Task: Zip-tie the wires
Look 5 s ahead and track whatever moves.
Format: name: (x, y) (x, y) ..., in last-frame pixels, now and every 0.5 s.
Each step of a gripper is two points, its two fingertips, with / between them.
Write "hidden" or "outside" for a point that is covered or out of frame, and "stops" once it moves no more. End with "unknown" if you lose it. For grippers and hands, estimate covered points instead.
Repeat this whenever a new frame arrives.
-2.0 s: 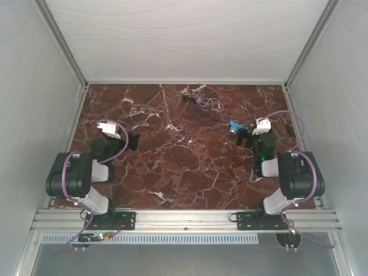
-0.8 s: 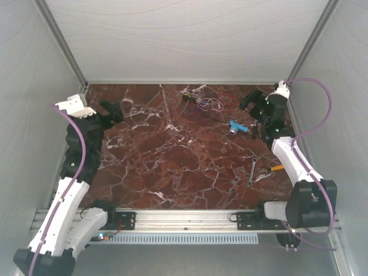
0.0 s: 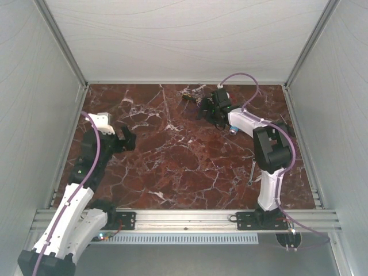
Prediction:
purple wire: (195, 113) (195, 113) (195, 113) (195, 113) (192, 111) (186, 122) (182, 131) (181, 129) (179, 129) (176, 138) (176, 141)
blue wire: (203, 105) hidden hidden hidden hidden hidden hidden hidden (186, 120) stops
white wire: (210, 105) (210, 105) (210, 105) (210, 105) hidden hidden hidden hidden (200, 116) stops
robot's left gripper: (115, 136)/(135, 135) (116, 136)/(136, 136) (118, 137)/(137, 137) (119, 138)/(139, 138) (120, 137)/(139, 138) (123, 138)/(142, 139) (139, 141)/(155, 147) (140, 141)/(155, 147) (141, 141)/(155, 148) (155, 144)/(164, 154) (164, 143)/(168, 150)
robot's right gripper: (196, 119)/(212, 124) (190, 119)/(203, 123) (193, 117)/(201, 119) (197, 115)/(198, 116) (194, 112)/(195, 112) (184, 109)/(185, 109) (177, 110)/(178, 110) (191, 47)/(192, 47) (189, 108)/(191, 107) (188, 131)/(189, 130) (186, 135)/(187, 134)

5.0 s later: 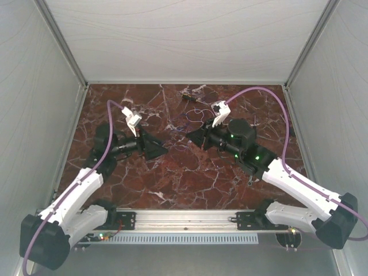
purple wire: (176, 141) (178, 146) (180, 172) (177, 174) (177, 174) (177, 174) (177, 174) (177, 174) (176, 175) (176, 177) (175, 179)
robot's left gripper: (165, 143)/(168, 150) (166, 149)/(166, 149) (166, 171)/(166, 171) (160, 171)/(160, 171) (159, 173)/(159, 172) (159, 173)/(159, 173) (159, 173)/(159, 173) (159, 173)/(159, 173) (156, 173)/(156, 173) (143, 168)/(143, 168) (129, 167)/(129, 167)
robot's right gripper: (186, 135)/(187, 134) (191, 144)/(192, 144) (197, 171)/(199, 171) (194, 175)/(202, 175) (184, 176)/(191, 175) (170, 165)/(177, 163) (175, 164)/(182, 163) (181, 163)/(187, 162) (185, 162)/(187, 162) (206, 175)/(207, 175) (213, 182)/(214, 182)

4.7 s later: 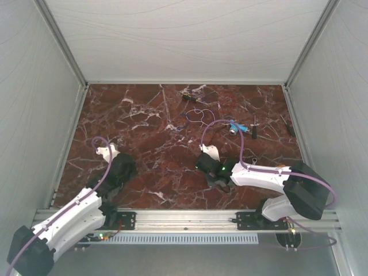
blue wire: (185, 121) (185, 121) (185, 121) (185, 121) (185, 121) hidden hidden hidden hidden (174, 126) (182, 101)
robot's left gripper: (135, 167)/(135, 167) (129, 167)/(129, 167) (129, 172)/(133, 169) (123, 174)/(135, 160) (119, 158)/(133, 145) (110, 155)/(126, 146) (109, 157)/(126, 149) (108, 157)/(125, 149) (108, 157)/(125, 148) (109, 157)/(126, 149) (120, 155)/(138, 151)
robot's right gripper: (212, 180)/(213, 180) (212, 183)/(213, 183) (203, 182)/(204, 181) (199, 182)/(201, 181) (188, 177)/(202, 171) (178, 147)/(198, 144) (174, 137)/(189, 136) (175, 138)/(182, 138) (177, 137)/(178, 137) (172, 127)/(173, 126) (175, 104)/(176, 104)

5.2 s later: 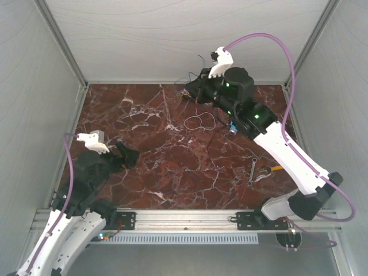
blue wire: (188, 82) (188, 99) (187, 117) (187, 116) (188, 117) (188, 119) (188, 119) (188, 120) (181, 140) (176, 155) (175, 164)
robot's left gripper: (120, 155)/(138, 151) (133, 151)/(149, 148) (154, 144)/(165, 147) (169, 138)/(178, 145) (178, 129)/(183, 134) (176, 124)/(185, 132) (177, 126)/(184, 132) (181, 129)/(182, 129) (163, 139)/(163, 139) (151, 155)/(151, 155) (150, 162)/(150, 162)
robot's right gripper: (185, 86)/(186, 86) (184, 108)/(185, 108) (186, 114)/(187, 114) (187, 116)/(188, 116) (187, 118)/(188, 118) (187, 120)/(188, 119) (188, 120)/(189, 119) (189, 120)/(190, 119) (201, 133)/(203, 133) (199, 161)/(201, 161) (196, 166)/(197, 165)

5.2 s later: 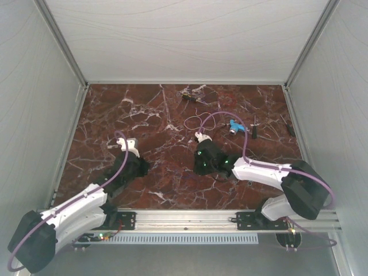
robot's left gripper: (149, 164)/(150, 164) (149, 164)/(150, 164) (147, 165)/(152, 165) (139, 166)/(156, 163) (132, 146)/(149, 142) (122, 157)/(140, 153) stops
robot's right gripper: (194, 170)/(195, 170) (191, 173)/(194, 173) (190, 172)/(197, 170) (186, 167)/(197, 165) (178, 145)/(198, 140) (192, 122)/(212, 121) (196, 121)/(214, 122) (199, 125)/(209, 127) (200, 129)/(206, 131) (202, 130)/(204, 130) (199, 126)/(200, 126)

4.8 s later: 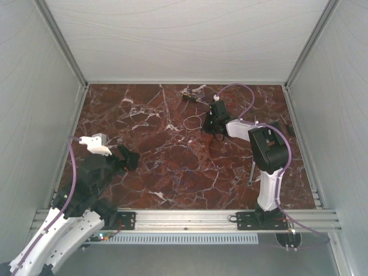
white wire: (198, 121) (188, 118) (163, 112) (150, 98) (154, 115) (167, 114) (166, 116) (166, 116) (167, 114) (170, 123) (177, 151)
robot's left gripper: (120, 158)/(138, 154) (119, 158)/(138, 153) (119, 158)/(138, 153) (118, 157)/(137, 153) (125, 152)/(142, 149) (138, 145)/(150, 137) (150, 138)/(158, 128) (155, 136)/(162, 127) (161, 123)/(161, 122) (152, 127)/(152, 127) (144, 149)/(144, 149)
robot's right gripper: (202, 130)/(203, 130) (187, 113)/(188, 113) (158, 97)/(159, 97) (146, 70)/(147, 69) (159, 90)/(161, 89) (173, 89)/(174, 89) (175, 89)/(176, 88) (173, 89)/(174, 88) (172, 90)/(172, 89) (187, 97)/(188, 97) (211, 138)/(212, 138)

